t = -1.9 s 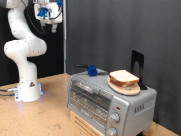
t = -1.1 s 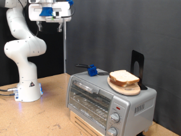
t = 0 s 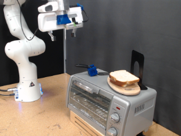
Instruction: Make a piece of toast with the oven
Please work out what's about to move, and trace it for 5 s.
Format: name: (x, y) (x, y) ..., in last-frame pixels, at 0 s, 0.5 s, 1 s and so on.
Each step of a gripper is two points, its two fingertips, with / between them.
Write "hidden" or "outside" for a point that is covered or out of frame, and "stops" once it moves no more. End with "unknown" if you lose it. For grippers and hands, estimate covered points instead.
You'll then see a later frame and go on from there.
glass toaster oven door: (88, 103) (88, 103) (88, 103) (88, 103) (88, 103) (88, 103) (87, 103) (86, 103) (83, 105) (79, 109) (76, 113)
gripper: (56, 41)/(72, 38) (58, 44)/(74, 40) (64, 54)/(80, 50) (64, 58)/(80, 54) (67, 74)/(83, 71) (66, 81)/(82, 79) (61, 84)/(78, 82) (58, 84)/(75, 83) (52, 86)/(70, 85) (43, 95)/(62, 96) (39, 104)/(58, 105)

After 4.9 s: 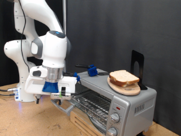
glass toaster oven door: (76, 112) (74, 118) (72, 125) (71, 128) stops
gripper: (39, 103)/(59, 104) (34, 106)/(53, 107) (27, 115)/(46, 119) (28, 123)/(48, 126) (37, 115)/(56, 112) (51, 105)/(68, 97) (60, 86)/(76, 75) (67, 76)/(81, 65) (79, 59)/(87, 48) (80, 53)/(87, 44) (88, 40)/(86, 36)

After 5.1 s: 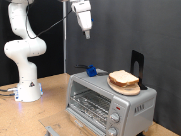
gripper: (88, 38)/(85, 35) (89, 40)/(86, 37) (88, 35)/(84, 34) (89, 40)/(85, 39) (88, 54)/(84, 52) (90, 64)/(86, 61) (92, 69)/(87, 65) (92, 72)/(87, 68) (93, 73)/(88, 69) (93, 74)/(89, 69) (92, 73)/(90, 70)

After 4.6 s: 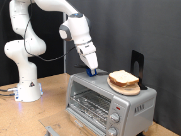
spatula with blue grip block: (92, 71) (92, 67) (91, 63) (92, 60) (88, 59) (74, 61) (67, 65) (72, 69) (78, 72) (84, 76) (88, 75)
gripper: (93, 74)/(89, 69) (92, 73)/(90, 70) (93, 70)/(91, 68) (91, 64)/(89, 62) (86, 61)/(86, 58) (70, 65)/(72, 61) (57, 68)/(61, 65) (65, 70)/(68, 66) (72, 75)/(75, 71) (79, 79)/(82, 75) (84, 78)/(86, 74)

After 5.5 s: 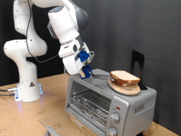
spatula with blue grip block: (89, 73) (88, 71) (89, 70) (90, 71) (93, 71) (96, 71) (100, 71) (103, 72) (106, 73) (109, 73) (105, 70)
slice of white bread: (125, 77) (125, 78) (125, 77) (126, 78) (128, 78) (128, 78) (128, 79) (129, 79) (132, 80) (135, 77) (131, 71)
gripper: (85, 76)/(87, 72) (84, 75)/(86, 71) (84, 73)/(86, 70) (86, 74)/(88, 70) (89, 72)/(91, 69) (92, 74)/(94, 70) (96, 74)/(98, 70) (99, 75)/(101, 71) (101, 76)/(103, 73) (106, 76)/(108, 74) (102, 72)/(104, 70)

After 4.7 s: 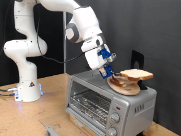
spatula with blue grip block: (110, 72) (102, 68) (94, 63) (82, 63) (67, 64) (58, 67) (54, 74) (49, 87) (48, 96) (49, 99) (53, 98)
slice of white bread: (136, 75) (127, 69) (118, 63) (106, 62) (90, 63) (81, 67) (76, 76) (71, 91) (69, 102) (71, 104) (76, 102)
gripper: (106, 75)/(108, 73) (97, 70)/(99, 67) (90, 67)/(91, 64) (79, 67)/(81, 63) (62, 67)/(64, 63) (52, 70)/(55, 66) (49, 77)/(52, 73) (44, 90)/(48, 86) (41, 101)/(45, 97) (42, 102)/(46, 98) (48, 101)/(49, 97)

